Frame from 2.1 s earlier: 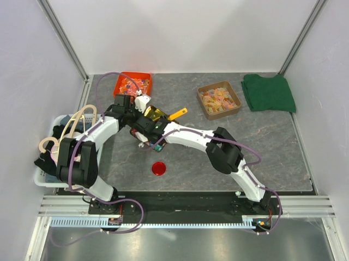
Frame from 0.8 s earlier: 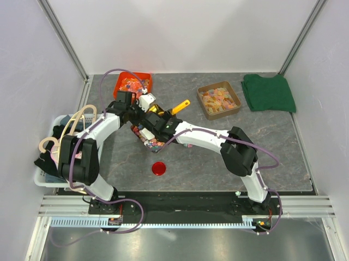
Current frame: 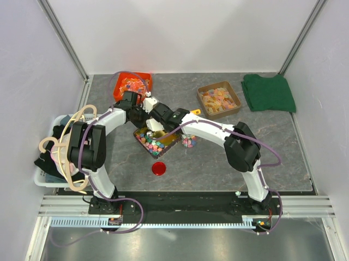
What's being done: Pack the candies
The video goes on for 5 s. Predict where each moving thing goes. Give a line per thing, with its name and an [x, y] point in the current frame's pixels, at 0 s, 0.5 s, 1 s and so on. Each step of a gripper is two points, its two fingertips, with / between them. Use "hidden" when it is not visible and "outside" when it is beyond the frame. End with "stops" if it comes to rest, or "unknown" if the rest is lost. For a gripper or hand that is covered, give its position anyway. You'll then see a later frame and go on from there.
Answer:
yellow plastic scoop: [172, 122] [172, 119] [172, 116] [167, 112] [165, 111] [165, 110] [165, 111] [167, 112] stops
robot's left gripper: [146, 124]/[147, 126] [136, 109]/[142, 112] [145, 104]/[150, 108] [147, 106]/[150, 108] [150, 108]/[150, 108] [151, 110]/[151, 110] [152, 111]/[152, 111] stops
robot's right gripper: [182, 117]/[181, 113] [184, 111]/[184, 107] [181, 110]/[181, 106] [175, 108]/[174, 104] [175, 110]/[175, 106] [175, 111]/[175, 107] [176, 113]/[176, 108] [171, 111]/[173, 103] [173, 118]/[173, 107] [175, 118]/[176, 108] [176, 115]/[177, 106]

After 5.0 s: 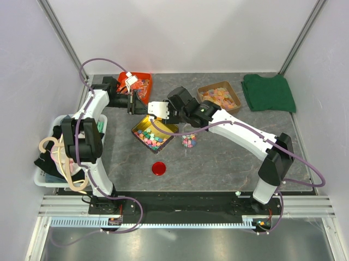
gold candy tin: [155, 134] [155, 134] [155, 134] [155, 134] [155, 134] [155, 133] [154, 132] [154, 131] [155, 129] stops
yellow plastic scoop: [168, 113] [168, 113] [169, 113] [170, 113] [171, 113] [170, 117] [169, 121] [168, 124] [169, 125] [170, 124] [172, 125]
robot's left gripper: [153, 113]/[153, 113] [152, 113]/[152, 113] [152, 113]/[152, 113] [145, 109]/[145, 110] [134, 113]/[140, 116] [137, 119]/[143, 123] [140, 123]/[143, 125] [143, 126]/[143, 126] [145, 122]/[145, 122] [144, 109]/[144, 109] [147, 111]/[147, 111]
robot's right gripper: [176, 115]/[177, 106] [175, 116]/[175, 108] [173, 115]/[173, 110] [173, 114]/[174, 109] [177, 113]/[177, 109] [178, 114]/[178, 110] [177, 121]/[176, 117] [178, 125]/[177, 120] [180, 124]/[179, 119] [182, 120]/[180, 116] [184, 123]/[182, 119]

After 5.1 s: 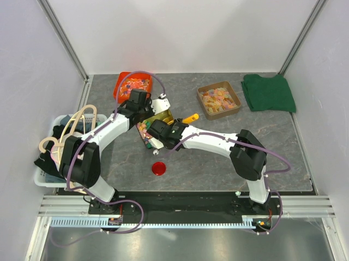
yellow plastic scoop: [172, 125] [170, 133] [167, 133] [165, 134] [163, 132] [160, 130] [159, 129] [158, 128] [158, 128] [158, 131] [158, 131]
robot's left gripper: [147, 111]/[147, 111] [148, 113]/[148, 113] [147, 116]/[147, 116] [146, 116]/[146, 116] [144, 117]/[144, 117] [143, 118]/[143, 118] [142, 118]/[142, 118] [142, 119]/[142, 119] [142, 120]/[142, 120] [142, 121]/[142, 121] [140, 122]/[140, 122]
robot's right gripper: [184, 123]/[182, 120] [181, 129]/[178, 126] [177, 131]/[174, 128] [173, 133]/[171, 130] [170, 134]/[168, 130] [170, 134]/[169, 130] [168, 135]/[168, 131] [166, 133]/[166, 129] [165, 135]/[165, 131] [164, 137]/[165, 133] [167, 139]/[168, 135]

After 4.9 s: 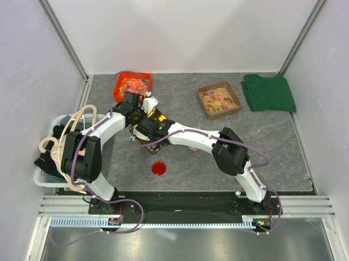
gold candy tin: [152, 130] [149, 130] [146, 129] [146, 129] [150, 132] [154, 135] [156, 138] stops
yellow plastic scoop: [158, 132] [156, 131] [154, 130] [152, 130] [172, 120] [193, 115] [210, 126] [212, 129] [214, 130] stops
robot's left gripper: [140, 122]/[140, 122] [136, 123]/[136, 123] [132, 122]/[132, 122] [132, 124]/[132, 124] [134, 125]/[134, 125] [143, 130]/[143, 130] stops
robot's right gripper: [167, 139]/[168, 134] [165, 137]/[166, 133] [164, 138]/[164, 134] [158, 135]/[159, 130] [171, 118]/[173, 113] [204, 118]/[205, 114] [220, 134]/[221, 129] [228, 132]/[228, 127] [229, 130]/[229, 126] [228, 130]/[228, 125] [230, 128]/[229, 123]

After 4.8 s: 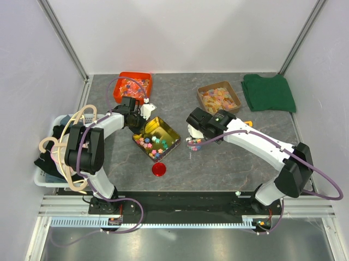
yellow plastic scoop: [217, 129] [216, 130] [216, 128] [215, 123] [207, 112] [191, 110] [181, 110] [179, 111] [174, 113] stops
robot's left gripper: [144, 132]/[144, 132] [145, 132]/[145, 132] [145, 132]/[145, 132] [145, 132]/[145, 132] [146, 131]/[146, 131] [147, 128]/[150, 130] [146, 102]/[151, 107] [155, 106]/[157, 110] [155, 107]/[159, 111] [157, 111]/[161, 114] [141, 109]/[148, 113]
robot's right gripper: [230, 128]/[229, 124] [228, 128]/[227, 123] [228, 125]/[227, 121] [228, 120]/[226, 115] [215, 107]/[213, 103] [199, 111]/[199, 106] [193, 112]/[194, 108] [189, 114]/[190, 110] [183, 119]/[184, 114] [179, 119]/[180, 114] [183, 117]/[184, 112]

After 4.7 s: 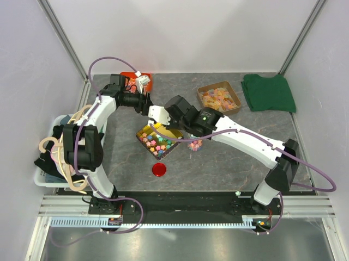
gold candy tin: [160, 138] [160, 138] [160, 138] [160, 138] [159, 134] [159, 131] [160, 129] [161, 129] [161, 130] [160, 131] [160, 133]
yellow plastic scoop: [173, 114] [174, 116] [174, 118] [173, 121] [171, 124] [168, 127] [168, 127] [168, 130] [167, 135] [166, 139] [166, 139]
robot's left gripper: [155, 110]/[159, 113] [141, 114]/[148, 118] [143, 121]/[149, 126] [147, 129]/[148, 130] [150, 125]/[150, 125] [152, 116]/[152, 116] [156, 112]/[156, 112] [156, 112]/[156, 112] [156, 113]/[156, 113] [154, 114]/[154, 114] [152, 117]/[152, 117]
robot's right gripper: [180, 119]/[181, 114] [184, 116]/[184, 112] [185, 118]/[185, 114] [185, 124]/[185, 119] [183, 130]/[181, 126] [183, 132]/[181, 128] [182, 132]/[180, 128] [181, 134]/[179, 130] [182, 133]/[180, 129] [176, 136]/[174, 132] [175, 138]/[172, 134]

